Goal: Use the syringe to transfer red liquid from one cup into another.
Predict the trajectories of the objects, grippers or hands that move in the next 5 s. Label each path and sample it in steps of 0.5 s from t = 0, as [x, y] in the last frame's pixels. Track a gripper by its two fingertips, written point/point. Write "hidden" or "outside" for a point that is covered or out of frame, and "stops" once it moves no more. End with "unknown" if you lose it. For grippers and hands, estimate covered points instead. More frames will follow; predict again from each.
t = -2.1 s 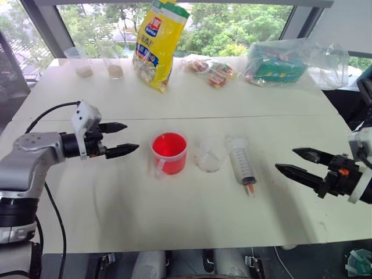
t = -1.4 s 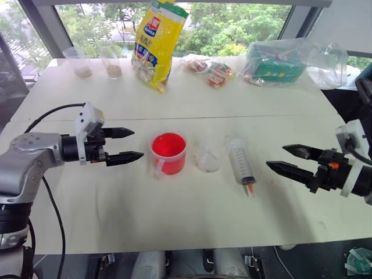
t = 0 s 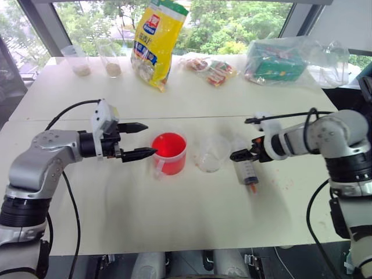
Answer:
clear plastic syringe: [244, 162] [249, 158] [225, 139] [180, 110] [163, 107] [166, 116] [167, 117] [167, 115] [167, 111] stops
left gripper: [148, 127]/[158, 151] [146, 121]/[157, 144] [145, 108]/[156, 133] [146, 93]/[155, 120] [152, 88]/[161, 117] [162, 88]/[171, 118] [170, 90]/[176, 108] [173, 88]/[175, 92] [174, 80]/[176, 84] [173, 78]/[176, 82] [171, 75]/[174, 82]
right gripper: [230, 158]/[234, 155] [236, 156]/[239, 154] [212, 139]/[219, 134] [168, 115]/[181, 105] [152, 115]/[167, 102] [156, 122]/[169, 110] [158, 123]/[171, 111] [157, 121]/[171, 109] stops

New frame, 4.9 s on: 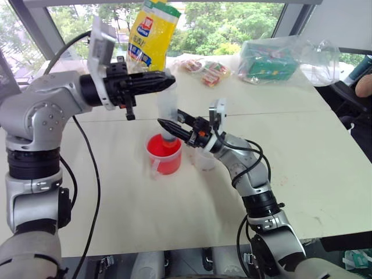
clear plastic syringe: [167, 109] [166, 106] [164, 104] [190, 77] [211, 100] [209, 105] [209, 105] [210, 108] [208, 112] [211, 113] [228, 118]
left gripper: [173, 76]/[176, 80] [163, 74]/[170, 90] [153, 73]/[164, 99] [150, 59]/[161, 85] [184, 38]/[195, 65] [198, 42]/[208, 70] [204, 45]/[212, 71] [216, 63]/[214, 70] [213, 73]/[212, 79] [216, 76]/[214, 82] [207, 80]/[211, 93]
right gripper: [157, 120]/[171, 108] [156, 118]/[170, 107] [155, 117]/[169, 106] [176, 89]/[193, 80] [198, 110]/[214, 100] [195, 115]/[212, 105] [195, 115]/[212, 105] [197, 116]/[213, 106] [195, 120]/[211, 109] [199, 118]/[215, 107] [216, 120]/[229, 112]

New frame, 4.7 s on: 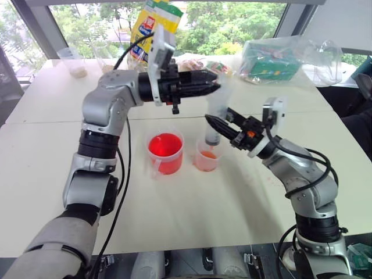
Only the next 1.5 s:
clear plastic syringe: [217, 110] [235, 123] [253, 135] [262, 149]
left gripper: [219, 76]/[221, 85] [199, 82]/[204, 98] [180, 89]/[188, 111] [170, 96]/[179, 121]
right gripper: [205, 115]/[221, 105] [223, 123]/[235, 117] [241, 132]/[248, 128] [251, 145]/[255, 143]

